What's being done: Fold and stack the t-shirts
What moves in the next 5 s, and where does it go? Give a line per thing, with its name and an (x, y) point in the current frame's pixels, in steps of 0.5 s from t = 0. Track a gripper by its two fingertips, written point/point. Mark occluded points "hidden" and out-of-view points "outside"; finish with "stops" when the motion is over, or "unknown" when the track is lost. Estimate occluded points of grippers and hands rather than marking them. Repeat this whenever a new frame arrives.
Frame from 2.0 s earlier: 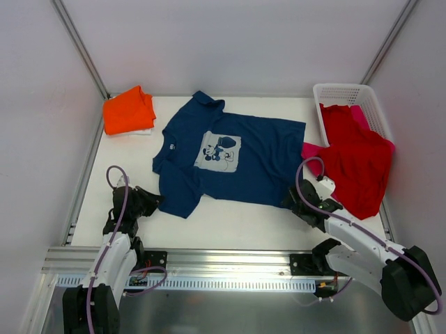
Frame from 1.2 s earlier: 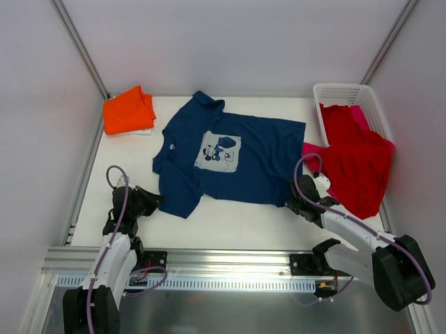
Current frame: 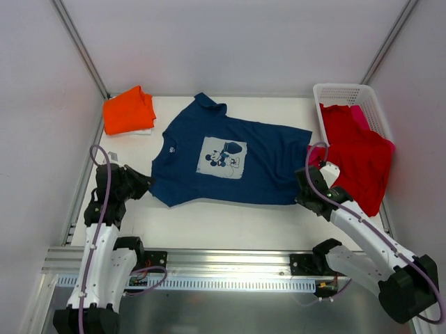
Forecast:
navy blue printed t-shirt: (226, 156) (225, 150) (225, 147) (225, 146) (226, 145) stops
robot's left gripper: (155, 179)/(155, 179) (159, 148)/(159, 148) (172, 132)/(172, 132) (182, 118)/(182, 118) (183, 119)/(183, 119) (172, 119)/(189, 111) (169, 112)/(189, 105) (164, 159)/(185, 151) (162, 158)/(183, 150) (160, 160)/(181, 152) (161, 163)/(181, 156)
robot's right gripper: (302, 198)/(302, 198) (299, 189)/(299, 189) (293, 172)/(293, 172) (300, 170)/(300, 170) (300, 173)/(302, 174) (294, 167)/(314, 176) (258, 122)/(282, 128) (208, 151)/(209, 151) (192, 154)/(193, 155) (197, 157)/(198, 157) (211, 144)/(213, 145)

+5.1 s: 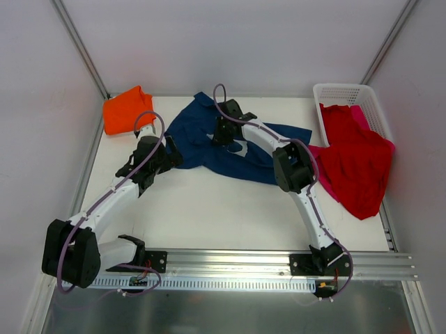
navy blue printed t-shirt: (228, 143) (233, 141) (238, 141) (238, 141) (237, 141) (231, 146) (224, 150) (220, 153) stops
robot's left gripper: (161, 164)/(181, 156) (162, 165)/(182, 158) (168, 164)/(188, 156) (179, 167)/(195, 158) (189, 161)/(189, 161) (171, 150)/(171, 150) (142, 163)/(164, 152) (161, 135)/(182, 126) (172, 114)/(187, 103) (181, 111)/(193, 99) (184, 125)/(194, 111)
robot's right gripper: (212, 142)/(215, 143) (216, 127)/(229, 132) (205, 131)/(219, 134) (243, 144)/(260, 146) (270, 163)/(288, 166) (269, 166)/(287, 170) (263, 170)/(282, 174) (261, 175)/(281, 177) (266, 178)/(287, 180) stops

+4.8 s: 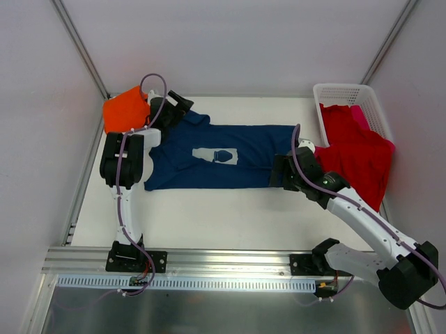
robot's left gripper: (183, 115)/(193, 102) (188, 123)/(198, 108) (193, 118)/(201, 104) (194, 126)/(202, 111) (192, 123)/(201, 109) (193, 121)/(202, 107) (190, 125)/(199, 111) (191, 123)/(200, 109) (193, 119)/(201, 107) (198, 116)/(198, 116) (195, 108)/(195, 108)

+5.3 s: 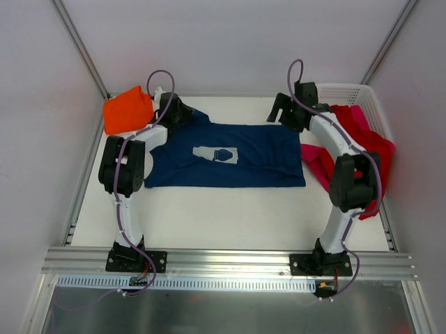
navy blue printed t-shirt: (221, 152) (222, 153) (222, 154) (222, 154) (222, 154) (222, 153) (222, 153) (222, 157) (223, 163) stops
robot's left gripper: (194, 109)/(194, 109) (194, 119)/(194, 119) (196, 120)/(196, 120) (195, 119)/(195, 119) (193, 120)/(193, 120) (189, 118)/(189, 118) (181, 109)/(181, 109) (180, 124)/(180, 124) (176, 135)/(176, 135) (175, 148)/(175, 148) (173, 167)/(190, 162)
robot's right gripper: (269, 120)/(287, 127) (292, 123)/(308, 134) (282, 120)/(296, 130) (289, 123)/(293, 126) (292, 126)/(292, 126) (290, 126)/(290, 126) (283, 129)/(283, 129) (294, 128)/(294, 128) (295, 146)/(295, 146) (297, 156)/(297, 156) (290, 165)/(311, 173)

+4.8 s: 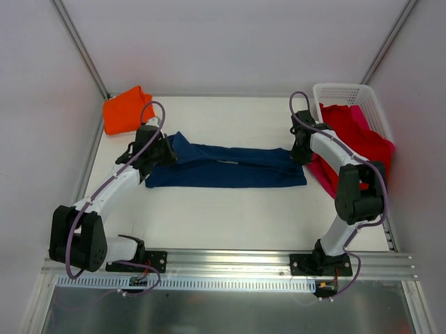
navy blue printed t-shirt: (224, 165) (224, 165) (224, 165) (224, 163) (225, 159) (227, 154) (227, 147) (228, 140) stops
robot's left gripper: (177, 157)/(178, 156) (168, 171)/(188, 166) (156, 154)/(176, 147) (165, 162)/(165, 162) (169, 169)/(169, 169) (174, 154)/(174, 154) (190, 122)/(193, 120) (190, 94)/(200, 84) (224, 90)/(234, 86) (263, 159)/(275, 156) (257, 167)/(274, 167)
robot's right gripper: (298, 163)/(299, 163) (292, 168)/(314, 176) (299, 150)/(322, 161) (263, 158)/(286, 165) (276, 172)/(299, 178) (288, 176)/(311, 182) (291, 177)/(316, 183) (286, 189)/(310, 195) (276, 182)/(299, 187) (281, 186)/(304, 191) (283, 187)/(306, 193)

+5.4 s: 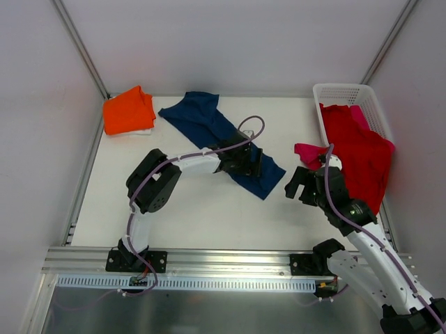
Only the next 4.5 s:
navy blue printed t-shirt: (220, 140) (203, 150) (197, 154) (197, 154) (197, 154) (197, 155) (199, 160) (202, 167) (203, 172) (203, 173)
robot's left gripper: (241, 173)/(260, 175) (191, 191)/(213, 196) (179, 155)/(205, 157) (164, 194)/(188, 195) (163, 199)/(186, 199) (163, 200)/(186, 200) (165, 203)/(188, 202) (175, 240)/(198, 240) (192, 245)/(215, 245) (204, 239)/(215, 238)
robot's right gripper: (286, 186)/(309, 192) (286, 188)/(308, 195) (272, 189)/(294, 195) (214, 203)/(233, 205) (221, 206)/(227, 207) (223, 208)/(223, 208) (232, 225)/(232, 225) (239, 230)/(239, 230) stops

